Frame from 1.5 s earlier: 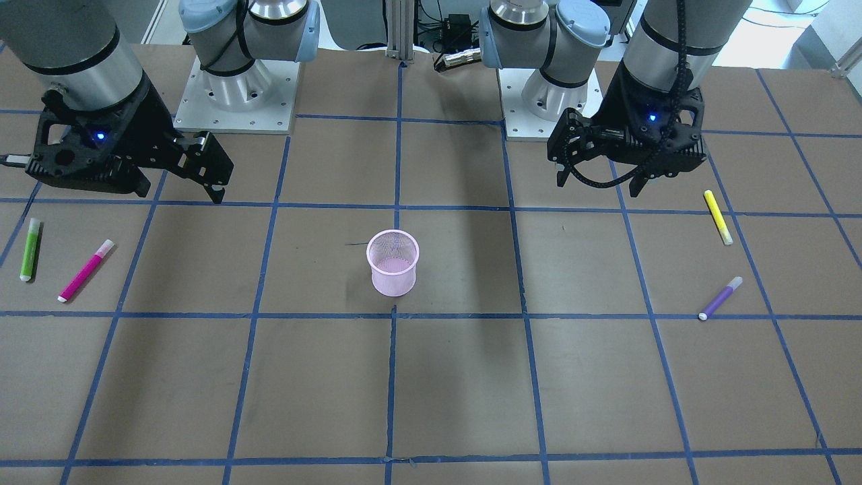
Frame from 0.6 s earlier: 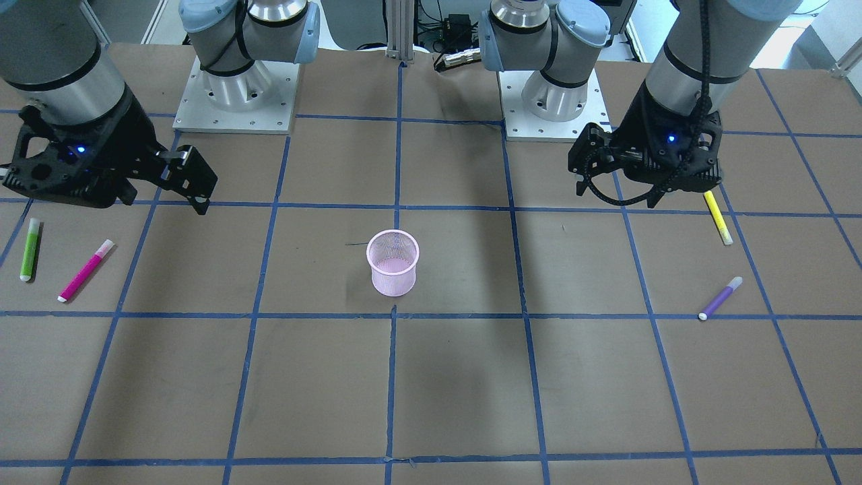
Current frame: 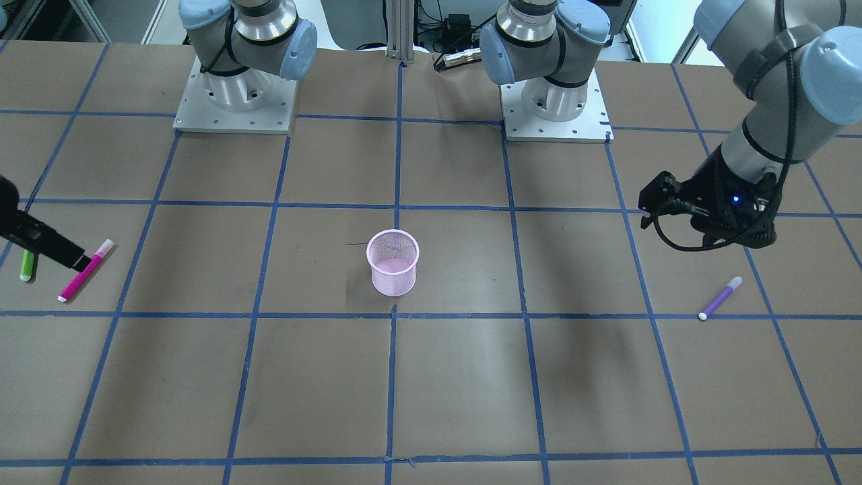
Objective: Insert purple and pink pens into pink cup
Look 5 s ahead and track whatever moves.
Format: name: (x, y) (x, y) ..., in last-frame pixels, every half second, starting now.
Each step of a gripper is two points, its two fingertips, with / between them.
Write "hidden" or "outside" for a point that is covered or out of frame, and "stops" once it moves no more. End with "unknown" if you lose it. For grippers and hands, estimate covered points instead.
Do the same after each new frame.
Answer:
pink pen: (86, 271) (87, 270) (87, 270) (88, 269) (93, 273) (137, 275) (187, 277) (246, 272) (320, 252) (364, 244) (365, 252)
robot's left gripper: (698, 242)/(642, 225) (734, 278)/(681, 256) (743, 293)/(694, 272) (746, 292)/(699, 272) (746, 308)/(702, 282) (740, 323)/(700, 292) (729, 322)/(691, 290) (728, 327)/(692, 296) (714, 320)/(704, 312) stops
robot's right gripper: (89, 264)/(40, 240) (49, 293)/(18, 263) (70, 302)/(43, 273) (81, 301)/(59, 277) (79, 293)/(73, 287) (55, 297)/(50, 291) (112, 304)/(105, 297) (250, 287)/(243, 279) (334, 256)/(328, 249) (349, 254)/(342, 246) (350, 262)/(344, 255)

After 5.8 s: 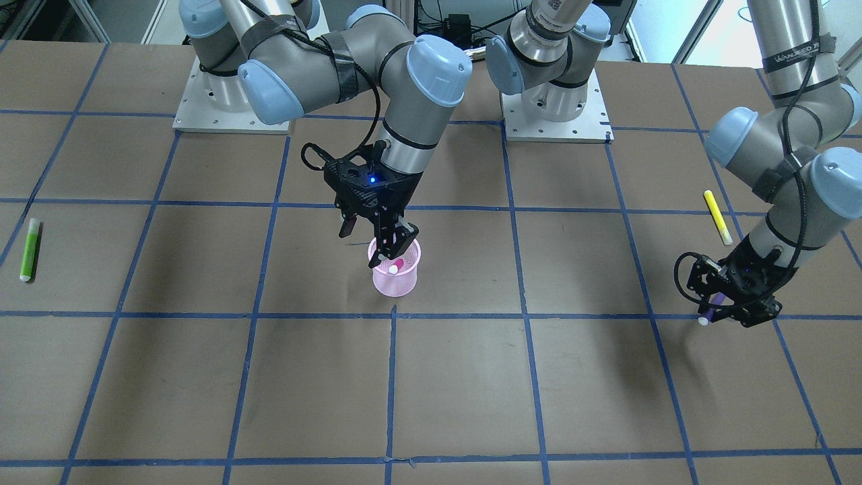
purple pen: (714, 306) (664, 300) (596, 287) (508, 262) (460, 245) (413, 228) (405, 237) (396, 247) (393, 255) (391, 261) (391, 264)
robot's left gripper: (709, 322)/(697, 313) (684, 320)/(671, 311) (586, 307)/(572, 299) (505, 282)/(491, 273) (453, 259)/(440, 250) (414, 248)/(402, 239) (402, 259)/(390, 250) (390, 264)/(379, 255) (386, 270)/(375, 260) (391, 276)/(370, 259) (408, 292)/(368, 262)
robot's right gripper: (371, 263)/(345, 237) (328, 277)/(293, 246) (202, 269)/(149, 233) (215, 219)/(157, 195) (231, 189)/(170, 174) (226, 176)/(163, 162) (228, 169)/(166, 156) (232, 168)/(170, 155) stops

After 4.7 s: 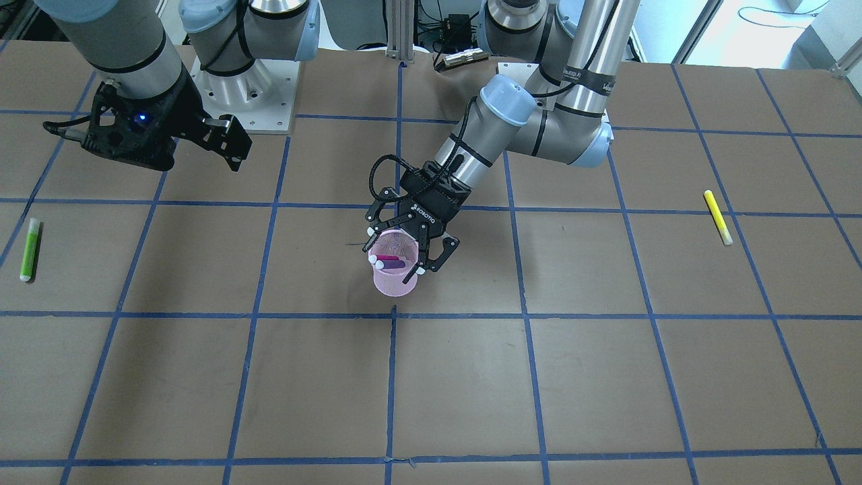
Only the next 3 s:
robot's left gripper: (399, 279)/(366, 252) (423, 306)/(378, 278) (509, 282)/(452, 263) (596, 208)/(534, 199) (621, 182)/(556, 178) (618, 167)/(554, 163) (618, 170)/(554, 167)
robot's right gripper: (236, 166)/(176, 152) (236, 165)/(175, 152) (237, 151)/(174, 144) (237, 140)/(171, 139) (235, 141)/(169, 140) (247, 142)/(184, 140) (249, 143)/(186, 141)

